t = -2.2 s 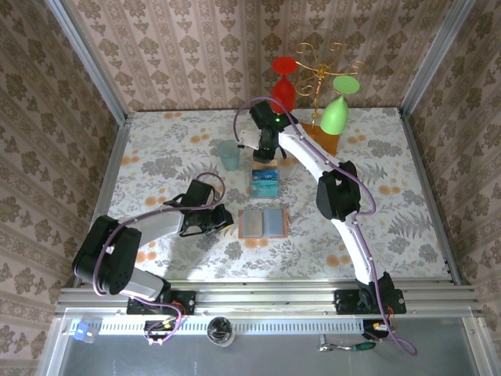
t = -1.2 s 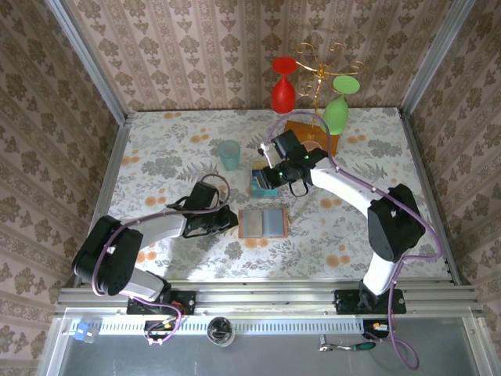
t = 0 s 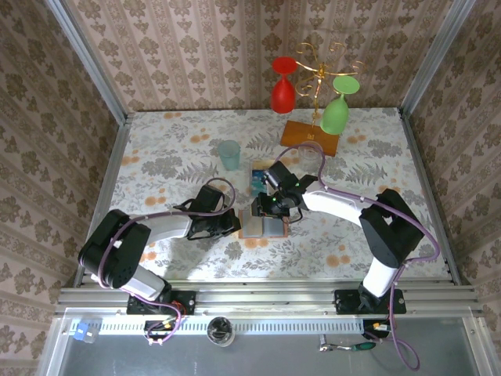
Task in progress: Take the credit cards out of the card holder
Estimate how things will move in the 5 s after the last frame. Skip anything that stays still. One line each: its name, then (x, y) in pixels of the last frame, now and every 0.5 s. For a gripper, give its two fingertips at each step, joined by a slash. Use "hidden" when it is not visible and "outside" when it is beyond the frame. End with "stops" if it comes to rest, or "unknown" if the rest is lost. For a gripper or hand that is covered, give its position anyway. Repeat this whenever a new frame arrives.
robot's left gripper: (240, 228)/(240, 228) (240, 229)/(240, 229) (240, 229)/(240, 229) (240, 229)/(240, 229) (240, 229)/(240, 229) (240, 229)/(240, 229) (238, 226)/(239, 226) (243, 218)/(246, 216) (248, 220)/(252, 217) (253, 221)/(257, 219) (256, 216)/(259, 214)
robot's right gripper: (254, 213)/(262, 214) (252, 220)/(260, 221) (250, 223)/(257, 224) (251, 222)/(257, 224) (256, 223)/(263, 224) (259, 223)/(265, 224) (261, 223)/(265, 224) (262, 223)/(265, 224) (264, 223)/(267, 224) (264, 222)/(267, 223) (263, 214)/(267, 215)

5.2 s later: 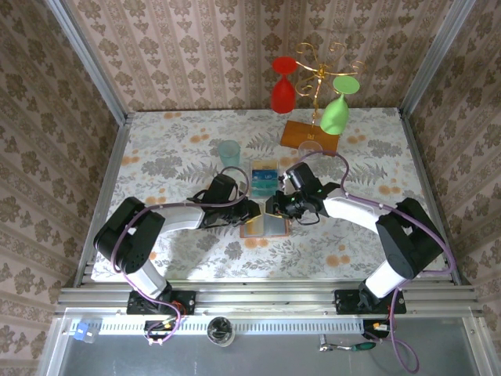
robot's left gripper: (258, 215)/(261, 213) (265, 212)/(268, 209) (272, 213)/(277, 210) (273, 213)/(278, 210) (273, 212)/(279, 208) (268, 206)/(274, 202) (251, 214)/(256, 211) (248, 220)/(252, 217) (245, 224)/(247, 223) stops
robot's right gripper: (266, 211)/(270, 212) (271, 206)/(274, 207) (280, 207)/(284, 209) (280, 207)/(285, 209) (280, 207)/(285, 209) (278, 208)/(283, 210) (265, 217)/(269, 218) (265, 222)/(269, 223) (264, 221)/(269, 222) (260, 217)/(264, 219) (257, 219)/(261, 221)

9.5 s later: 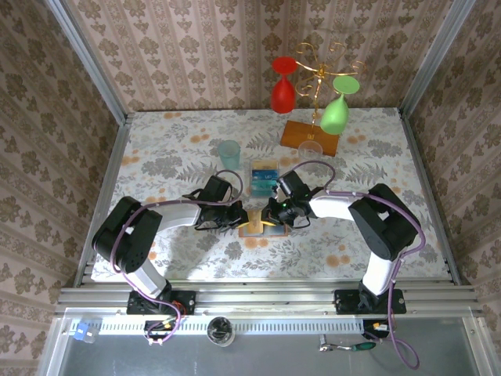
gold credit card: (256, 222) (263, 221) (264, 221) (262, 221) (269, 220) (274, 220) (271, 221) (269, 222) (270, 222) (272, 217) (272, 206)
robot's right gripper: (262, 220)/(262, 220) (268, 219)/(268, 219) (270, 219)/(271, 219) (269, 219)/(269, 219) (275, 218)/(275, 218) (279, 217)/(279, 217) (274, 217)/(274, 217) (270, 218)/(273, 219) (271, 221)/(272, 221) (274, 219)/(274, 219) (275, 210)/(275, 210)

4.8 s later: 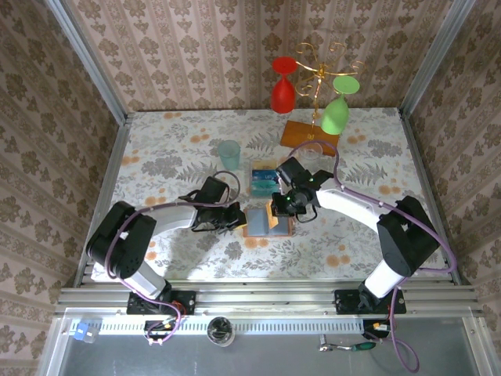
gold credit card: (272, 214) (271, 195) (269, 177) (268, 158) (265, 161) (265, 165) stops
robot's left gripper: (246, 223)/(246, 223) (243, 223)/(243, 222) (239, 223)/(239, 223) (234, 221)/(234, 221) (229, 222)/(229, 222) (223, 219)/(224, 218) (198, 214)/(207, 209) (157, 208)/(184, 199) (137, 200)/(166, 193) (138, 188)/(166, 183) (149, 181)/(175, 179)
robot's right gripper: (275, 213)/(275, 213) (279, 204)/(279, 204) (276, 176)/(276, 176) (271, 157)/(271, 157) (268, 159)/(268, 158) (272, 160)/(273, 156) (286, 173)/(294, 158) (311, 188)/(334, 172) (333, 180)/(360, 177) (335, 175)/(363, 175) (334, 172)/(362, 172)

